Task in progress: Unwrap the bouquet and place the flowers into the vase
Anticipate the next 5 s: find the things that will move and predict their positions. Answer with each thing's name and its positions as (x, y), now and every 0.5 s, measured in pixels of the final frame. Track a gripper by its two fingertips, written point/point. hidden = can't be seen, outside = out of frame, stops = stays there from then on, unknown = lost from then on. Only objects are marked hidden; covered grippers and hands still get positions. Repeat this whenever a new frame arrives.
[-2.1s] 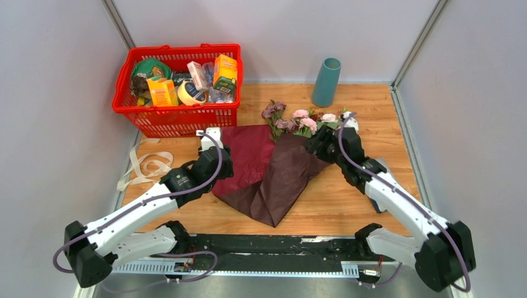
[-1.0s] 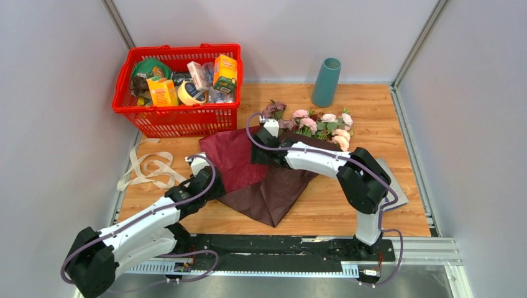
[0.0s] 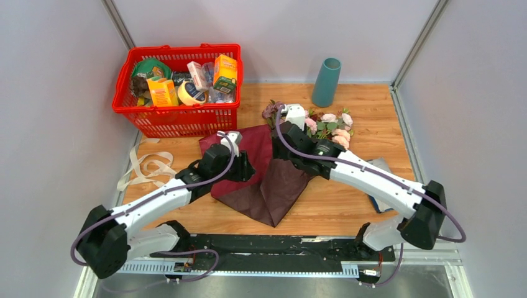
dark red wrapping paper: (265, 169) (265, 169) (265, 169) (265, 169) (265, 169) (268, 170) (279, 176) (285, 180) stops
robot's left gripper: (245, 169)/(254, 170) (272, 174)/(280, 177) (310, 186)/(315, 191) (273, 153)/(280, 156) (266, 172)/(266, 172) (304, 199)/(305, 200) (307, 211)/(310, 213) (301, 213)/(305, 214) (295, 201)/(299, 202) (240, 167)/(257, 170) (207, 161)/(225, 161)
robot's right gripper: (277, 146)/(292, 144) (287, 136)/(304, 134) (304, 133)/(318, 132) (304, 137)/(317, 136) (302, 136)/(315, 135) (296, 141)/(309, 140) (291, 153)/(304, 154) (290, 154)/(303, 155) (291, 154)/(306, 154) (281, 164)/(297, 161) (273, 183)/(285, 178)

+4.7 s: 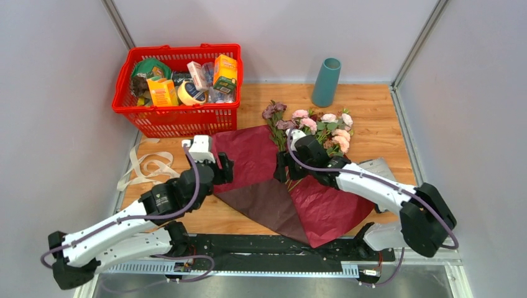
robot's left gripper: (214, 160)/(232, 160) (208, 163)/(226, 166) (202, 165)/(220, 169) (201, 164)/(219, 168) (201, 164)/(219, 168) (201, 164)/(219, 168) (201, 164)/(219, 168) (202, 165)/(220, 168) (217, 170)/(234, 172) (235, 195)/(249, 196) (230, 200)/(244, 199)
robot's right gripper: (275, 175)/(289, 171) (271, 186)/(283, 180) (270, 185)/(282, 180) (269, 184)/(281, 178) (269, 184)/(282, 178) (268, 184)/(283, 177) (271, 183)/(282, 178) (272, 177)/(272, 177) (259, 220)/(260, 220) (251, 218)/(254, 211) (251, 211)/(257, 206)

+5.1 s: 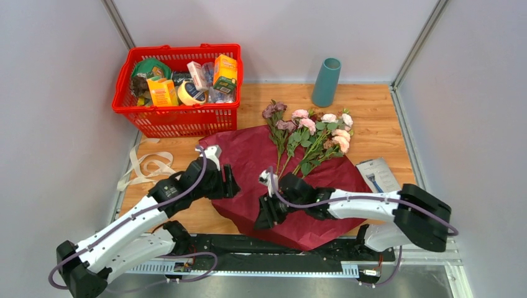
peach rose stem: (317, 162) (317, 162) (317, 162) (317, 162) (317, 162) (317, 162) (317, 162) (316, 162) (317, 162) (320, 155) (335, 118)
robot's left gripper: (224, 189)/(239, 188) (215, 162)/(232, 163) (217, 167)/(233, 171) (216, 169)/(230, 174) stops
robot's right gripper: (253, 228)/(259, 223) (256, 245)/(263, 241) (256, 190)/(268, 188) (315, 146)/(325, 151) (325, 157)/(329, 161) (321, 158)/(324, 161) (320, 158)/(323, 161) (316, 162)/(319, 164) (317, 162)/(318, 162) (321, 156)/(321, 156) (329, 151)/(329, 151)

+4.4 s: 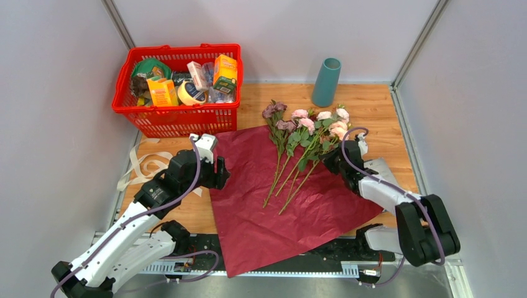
peach rose stem: (319, 160) (333, 123) (347, 86) (361, 49) (355, 27) (349, 21) (345, 38) (350, 41) stops
robot's right gripper: (320, 157)/(320, 157) (327, 153)/(327, 153) (342, 128)/(342, 128) (352, 66)/(352, 66) (370, 9)/(370, 9) (354, 15)/(354, 15) (344, 44)/(345, 44) (343, 54)/(356, 58) (325, 100)/(335, 106) (311, 137)/(316, 142) (314, 141)/(319, 146)

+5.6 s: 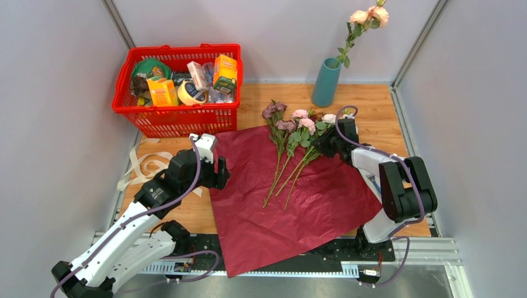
pale pinkish-white rose stem: (319, 147) (319, 147) (320, 145) (324, 139) (330, 119) (352, 64) (361, 30) (363, 22) (359, 33) (355, 45) (354, 48)
robot's right gripper: (312, 143)/(316, 147) (313, 143)/(315, 146) (315, 144)/(315, 145) (319, 138)/(319, 138) (323, 124)/(323, 124) (334, 85)/(334, 85) (351, 31)/(351, 31) (361, 13)/(361, 13) (347, 40)/(347, 40) (336, 55)/(343, 57) (330, 73)/(344, 78)

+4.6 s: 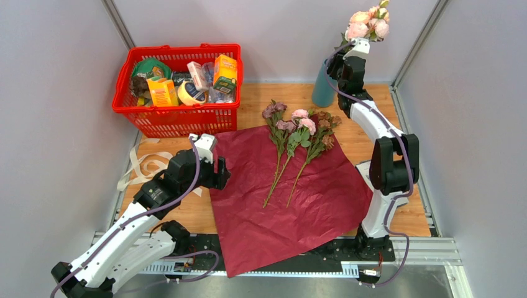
rust-brown rose stem: (316, 152) (316, 152) (316, 152) (316, 152) (316, 152) (316, 152) (318, 151) (326, 136) (341, 97) (357, 58) (368, 31)
robot's right gripper: (334, 61)/(344, 63) (328, 87)/(340, 92) (317, 135)/(324, 142) (308, 154)/(313, 159) (306, 155)/(311, 161) (304, 160)/(308, 165) (306, 162)/(307, 163) (314, 151)/(314, 151) (328, 116)/(328, 116) (350, 45)/(350, 45) (361, 26)/(361, 26)

